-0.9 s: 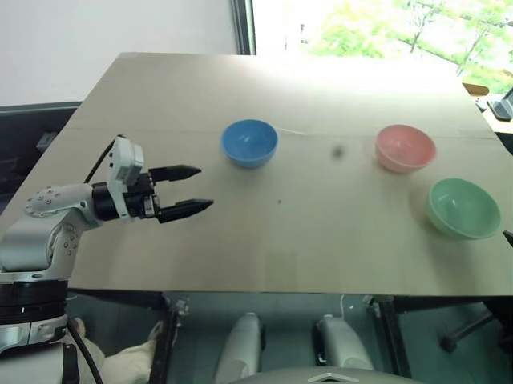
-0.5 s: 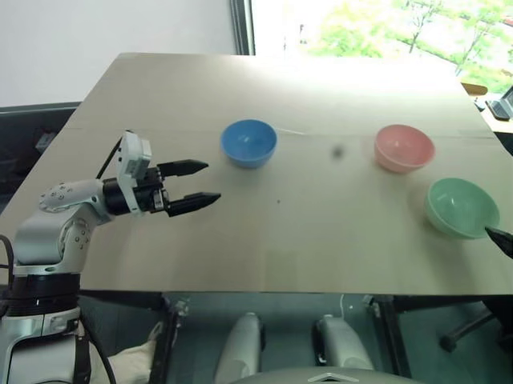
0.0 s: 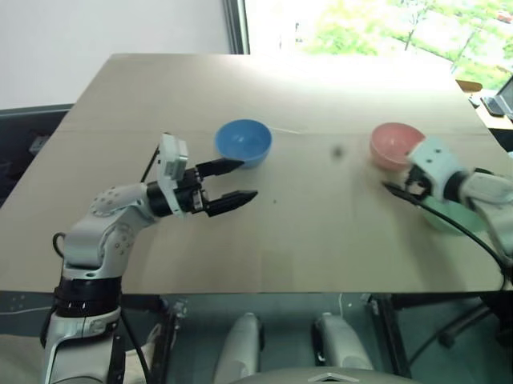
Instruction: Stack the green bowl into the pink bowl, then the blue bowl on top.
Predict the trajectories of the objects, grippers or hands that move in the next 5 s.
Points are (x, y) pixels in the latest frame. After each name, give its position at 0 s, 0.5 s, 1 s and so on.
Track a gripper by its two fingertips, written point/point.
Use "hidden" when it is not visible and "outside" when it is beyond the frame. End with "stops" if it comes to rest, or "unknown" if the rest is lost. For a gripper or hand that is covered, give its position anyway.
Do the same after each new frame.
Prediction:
pink bowl: (404, 148) (409, 135) (365, 166) (332, 190) (335, 189) (335, 189) (335, 189) (336, 189) (338, 190) (341, 191) (343, 191)
green bowl: (462, 206) (462, 206) (462, 206) (462, 206) (462, 206) (466, 201) (392, 188) (339, 183) (342, 184) stops
blue bowl: (247, 142) (247, 142) (247, 142) (247, 142) (247, 142) (247, 142) (247, 142) (251, 141) (272, 133) (292, 125) (321, 110)
left gripper: (244, 162)/(258, 192) (235, 165)/(252, 196) (236, 161)/(253, 191) (240, 158)/(256, 187) (244, 158)/(260, 188) (251, 170)/(257, 209) (246, 175)/(250, 213) (242, 161)/(251, 194) (266, 152)/(272, 178) (291, 144)/(293, 163) (311, 134)/(317, 148)
right gripper: (382, 183)/(415, 159) (382, 156)/(393, 148) (345, 192)/(356, 175) (318, 218)/(331, 192) (394, 216)/(423, 193) (429, 213)/(446, 203) (366, 206)/(379, 194) (316, 206)/(336, 179) (333, 204)/(359, 176) (349, 201)/(382, 174) (368, 202)/(406, 174)

